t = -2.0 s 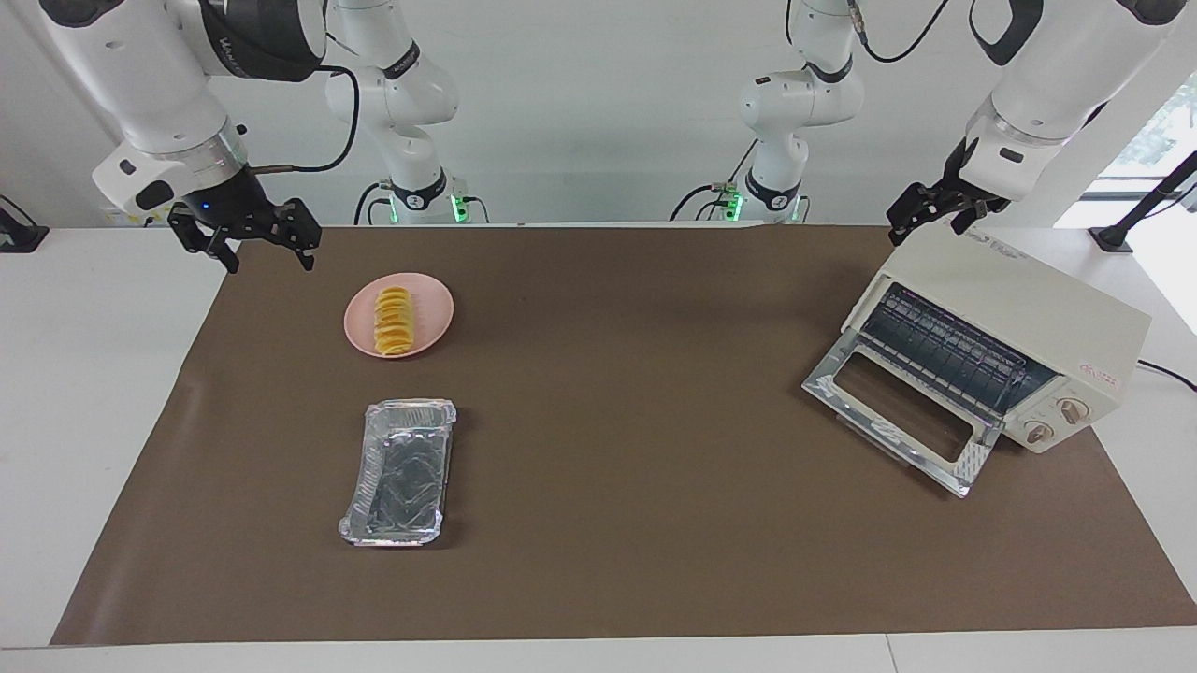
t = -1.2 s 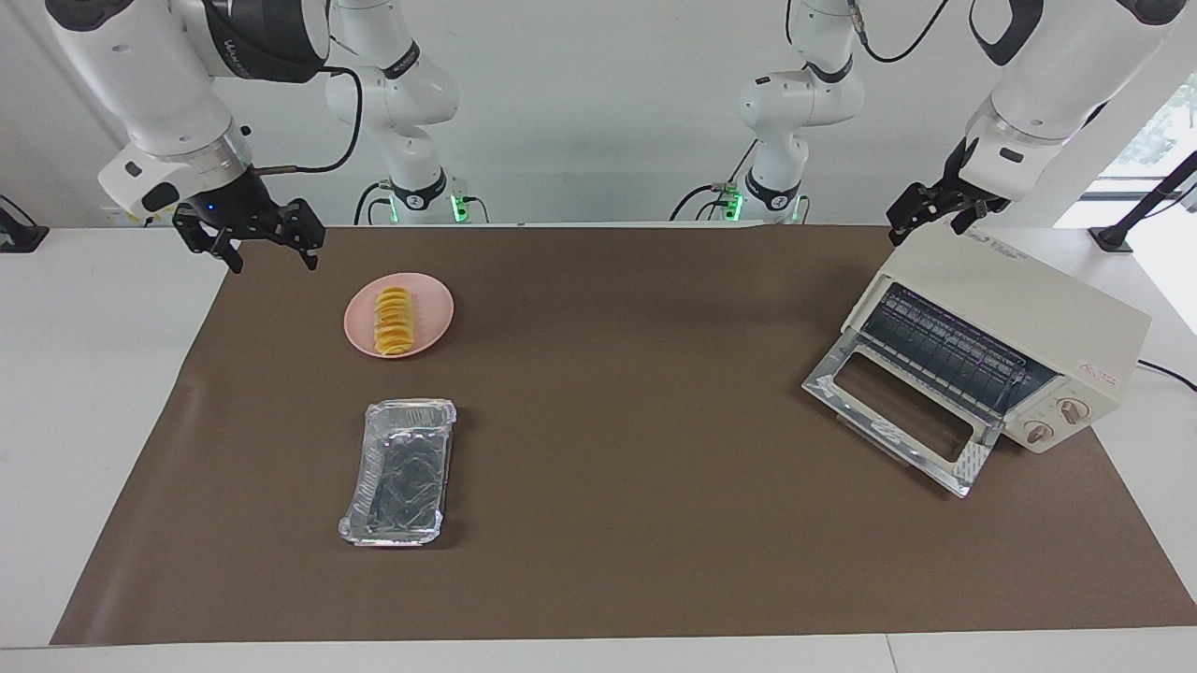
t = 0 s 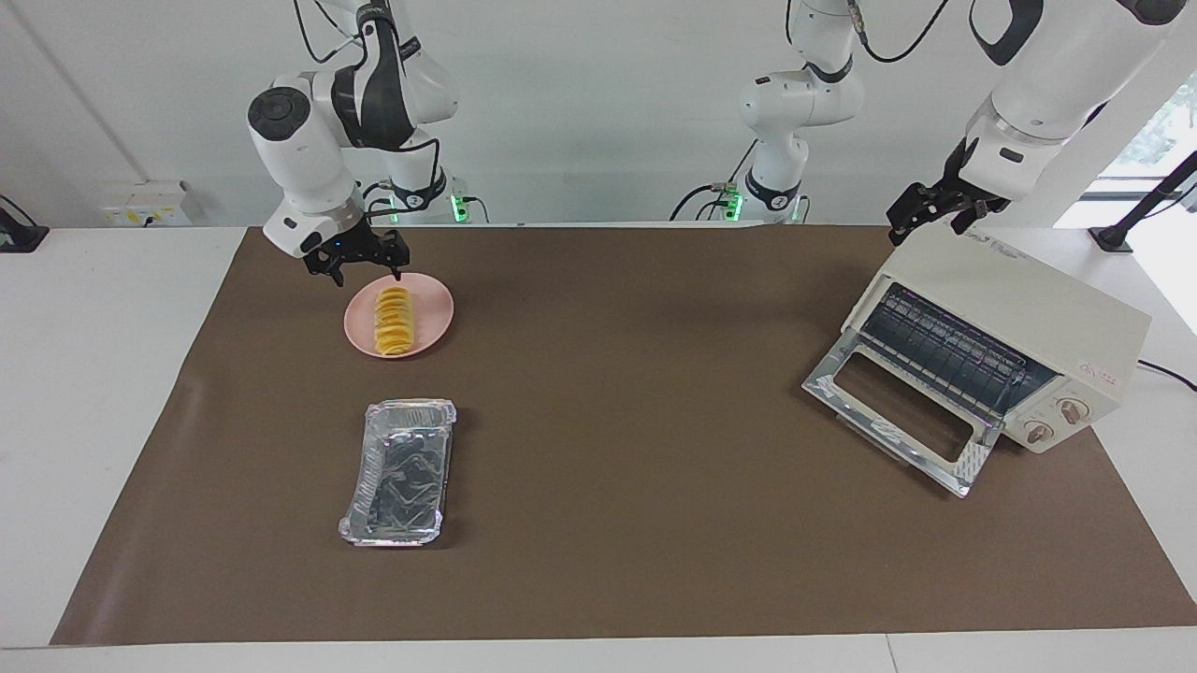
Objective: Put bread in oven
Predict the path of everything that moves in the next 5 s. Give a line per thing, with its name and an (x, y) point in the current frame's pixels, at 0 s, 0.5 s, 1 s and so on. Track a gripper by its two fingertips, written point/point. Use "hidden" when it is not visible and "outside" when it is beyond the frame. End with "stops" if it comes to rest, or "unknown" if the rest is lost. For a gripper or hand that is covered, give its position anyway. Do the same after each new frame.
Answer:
yellow ridged bread: (393, 320) (393, 320) (393, 320) (394, 322) (389, 325) (374, 339) (378, 386) (390, 444) (398, 476) (404, 483) (407, 484)
robot's right gripper: (347, 289)/(399, 284) (369, 311)/(418, 303) (373, 325)/(420, 314) (385, 328)/(404, 324) (387, 328)/(394, 326) (366, 334)/(373, 332) (363, 386)/(371, 384) (383, 450)/(391, 449) (390, 481)/(398, 480) (396, 485)/(404, 484) (378, 480)/(415, 475)

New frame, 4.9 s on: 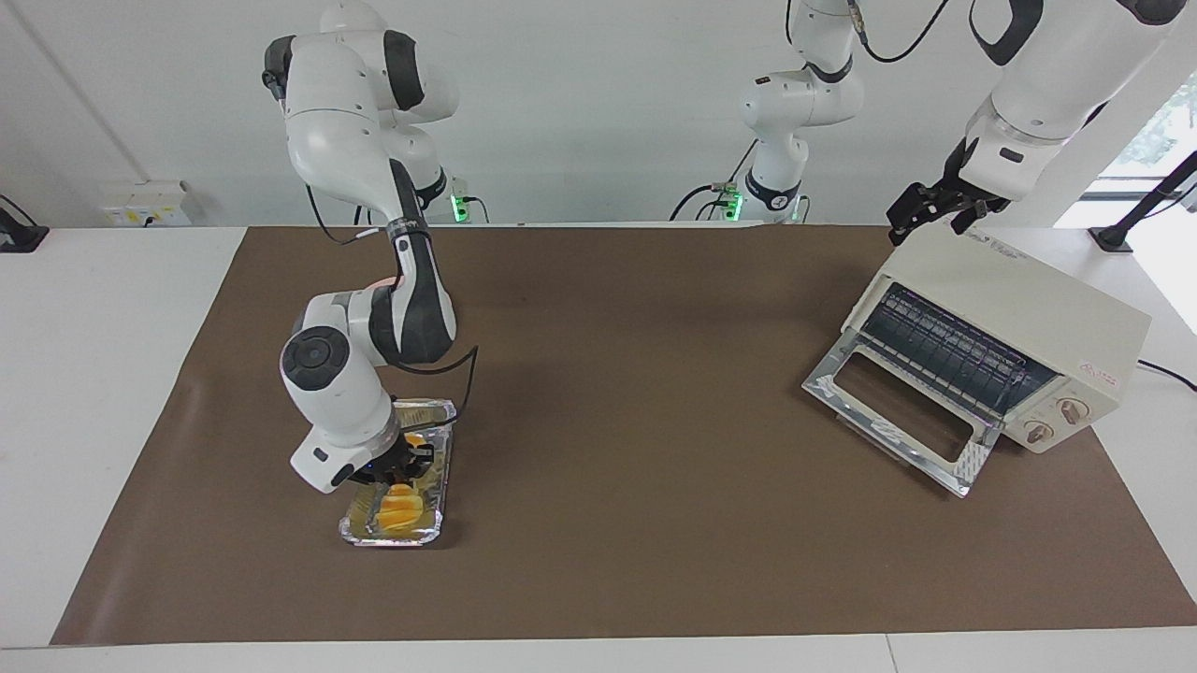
yellow ridged bread: (406, 484) (409, 484) (410, 484) (410, 484) (410, 484) (412, 484) (422, 459) (539, 411) (626, 403) (653, 405) (651, 406)
aluminium foil tray: (400, 473) (400, 473) (400, 473) (400, 473) (400, 473) (402, 472) (416, 446) (539, 402) (629, 394) (657, 394) (652, 394)
robot's right gripper: (383, 483)/(413, 480) (341, 462)/(401, 457) (317, 474)/(378, 467) (319, 482)/(375, 475) (355, 479)/(368, 478) (366, 476)/(367, 476) (387, 442)/(388, 442) (527, 390)/(528, 390) (605, 391)/(606, 391) (617, 398)/(618, 398) (602, 398)/(622, 397)

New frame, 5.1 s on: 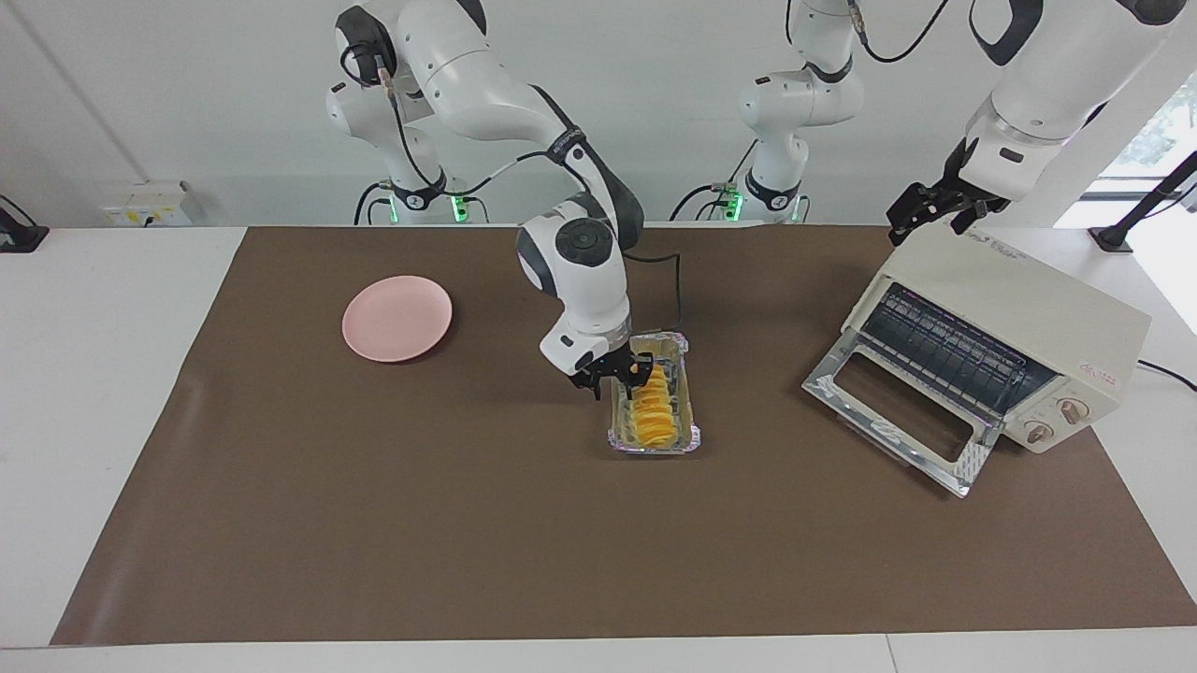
yellow ridged bread: (651, 406) (651, 406) (651, 406) (651, 406) (651, 406) (651, 406) (651, 406) (651, 406) (651, 406) (651, 404) (724, 409)
aluminium foil tray: (651, 394) (651, 394) (651, 394) (651, 394) (651, 394) (651, 394) (651, 394) (651, 394) (651, 394) (651, 393) (724, 401)
robot's left gripper: (900, 239)/(958, 228) (900, 239)/(958, 228) (900, 239)/(958, 228) (844, 253)/(907, 250) (640, 316)/(700, 316) (601, 399)/(656, 395) (592, 401)/(644, 395) (583, 387)/(629, 383) (599, 394)/(624, 391) (612, 395)/(613, 395) (643, 412)/(644, 412)
robot's right gripper: (597, 397)/(626, 397) (519, 393)/(575, 398) (335, 361)/(399, 357) (262, 297)/(331, 290) (254, 238)/(323, 234) (249, 242)/(319, 239) (244, 242)/(314, 239) (239, 231)/(309, 229) stops

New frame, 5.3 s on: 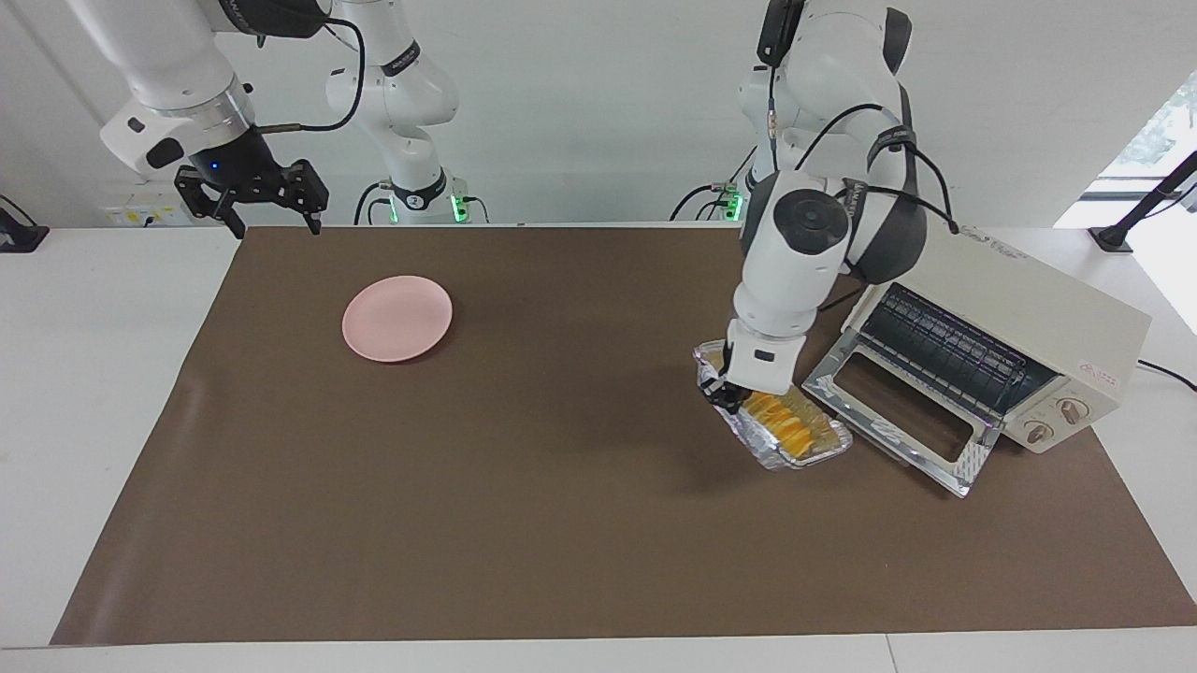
yellow ridged bread: (771, 413) (868, 390) (908, 372) (936, 360) (948, 357) stops
aluminium foil tray: (771, 406) (866, 382) (908, 367) (936, 357) (948, 354) stops
robot's left gripper: (723, 411)/(724, 410) (833, 400)/(834, 399) (891, 386)/(892, 385) (920, 369)/(921, 368) (925, 369)/(925, 368) (932, 387)/(950, 367) (932, 396)/(980, 366) (927, 304)/(989, 292) (892, 255)/(955, 253) (903, 252)/(966, 251) (901, 247)/(965, 246)

